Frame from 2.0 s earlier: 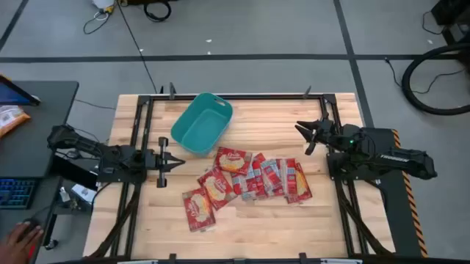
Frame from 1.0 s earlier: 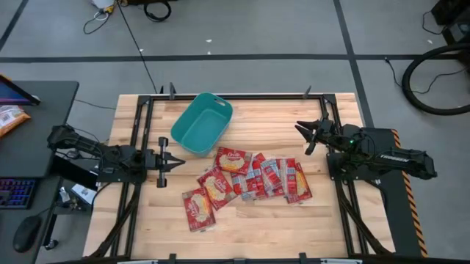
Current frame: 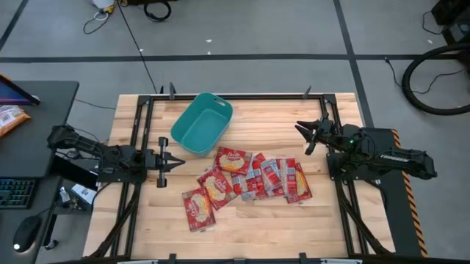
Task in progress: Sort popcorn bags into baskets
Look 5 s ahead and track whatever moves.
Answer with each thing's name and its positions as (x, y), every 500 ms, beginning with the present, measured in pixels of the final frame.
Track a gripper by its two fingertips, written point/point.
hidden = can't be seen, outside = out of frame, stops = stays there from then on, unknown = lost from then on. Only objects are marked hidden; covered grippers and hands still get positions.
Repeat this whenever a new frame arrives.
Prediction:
red popcorn bag: (233, 160) (233, 160) (233, 160) (233, 160) (233, 160) (233, 160) (233, 160) (233, 161) (227, 148) (222, 135) (216, 127)
robot's left gripper: (186, 161)/(186, 162) (185, 161)/(185, 162) (190, 163)/(190, 164) (210, 168)/(210, 171) (222, 162)/(224, 170) (229, 164)/(230, 174) (230, 163)/(230, 173) (230, 163)/(230, 173) (231, 166)/(231, 167) (231, 142)/(231, 143) (209, 123)/(209, 124)
robot's right gripper: (294, 125)/(296, 122) (295, 125)/(296, 122) (303, 114)/(304, 111) (293, 128)/(293, 124) (281, 144)/(281, 140) (278, 148)/(278, 144) stops

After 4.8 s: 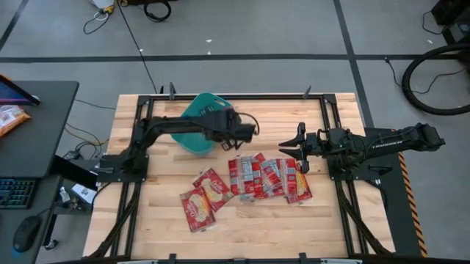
red popcorn bag: (219, 128) (211, 127) (204, 127) stops
red popcorn bag: (242, 176) (242, 176) (242, 176) (242, 176) (242, 176) (242, 176) (241, 176) (239, 175) (232, 167) (225, 160) (217, 150)
red popcorn bag: (250, 182) (250, 182) (250, 182) (250, 182) (250, 182) (250, 182) (250, 182) (249, 182) (246, 185) (242, 188) (239, 190)
robot's left gripper: (217, 124)/(218, 126) (197, 118)/(198, 119) (197, 119)/(201, 124) (220, 140)/(221, 147) (245, 161)/(245, 169) (245, 182)/(244, 192) (243, 185)/(242, 199) (239, 184)/(238, 196) (237, 184)/(237, 187) (232, 178)/(232, 179) (218, 148)/(219, 149)

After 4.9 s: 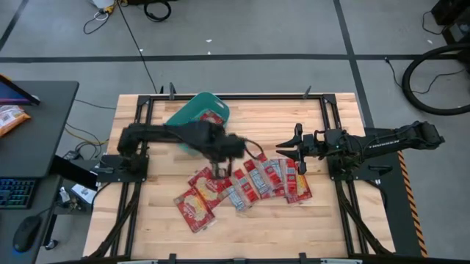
red popcorn bag: (219, 154) (210, 133) (202, 122) (196, 127) stops
robot's left gripper: (221, 153)/(221, 154) (213, 127)/(213, 127) (191, 123)/(191, 124) (179, 132)/(179, 133) (184, 132)/(183, 133) (196, 106)/(193, 114) (217, 145)/(217, 153) (213, 181)/(211, 189) (189, 194)/(187, 203) (183, 191)/(184, 199) (186, 190)/(188, 197)

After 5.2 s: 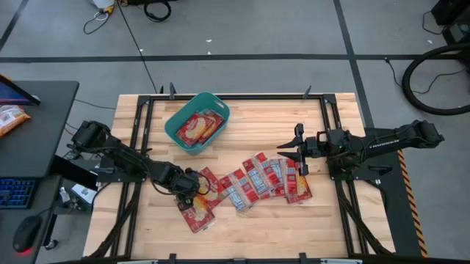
red popcorn bag: (195, 210) (196, 208) (203, 175) (204, 147) (198, 128) (193, 127) (196, 127) (199, 128) stops
robot's left gripper: (186, 192)/(187, 195) (189, 190)/(189, 190) (206, 159)/(206, 159) (206, 135)/(206, 135) (198, 118)/(198, 118) (178, 121)/(178, 121) (177, 125)/(177, 125) (183, 125)/(183, 125) (200, 119)/(199, 119) (211, 120)/(208, 127) (212, 174)/(212, 181)

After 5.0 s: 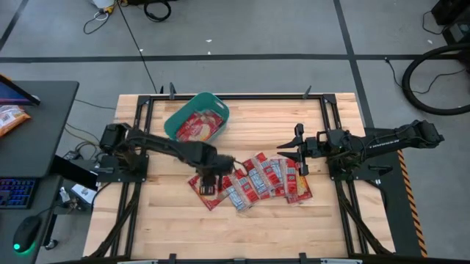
red popcorn bag: (209, 188) (209, 188) (209, 188) (209, 188) (210, 191) (210, 186) (209, 165) (206, 136) (189, 133) (194, 133) (195, 133)
robot's left gripper: (212, 174)/(212, 181) (199, 182)/(200, 187) (188, 176)/(190, 180) (191, 172)/(194, 177) (195, 179)/(196, 180) (204, 179)/(204, 179) (210, 149)/(210, 149) (203, 125)/(203, 125) (180, 124)/(180, 124) (187, 126)/(187, 127) (198, 117)/(201, 125)

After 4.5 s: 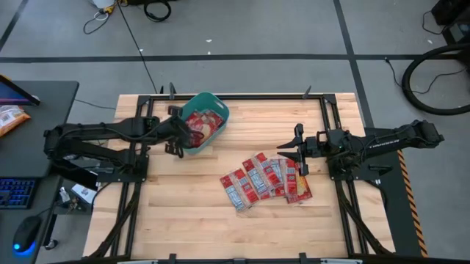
red popcorn bag: (239, 190) (239, 190) (239, 190) (239, 190) (234, 185) (228, 181) (222, 176) (221, 175) (221, 175) (215, 162) (199, 143)
robot's left gripper: (187, 126)/(187, 127) (198, 117)/(201, 125) (216, 161)/(216, 169) (231, 182)/(231, 189) (250, 196)/(249, 205) (230, 191)/(230, 200) (217, 180)/(218, 189) (227, 186)/(228, 197) (223, 186)/(224, 191) (221, 175)/(221, 176) (201, 137)/(201, 138)

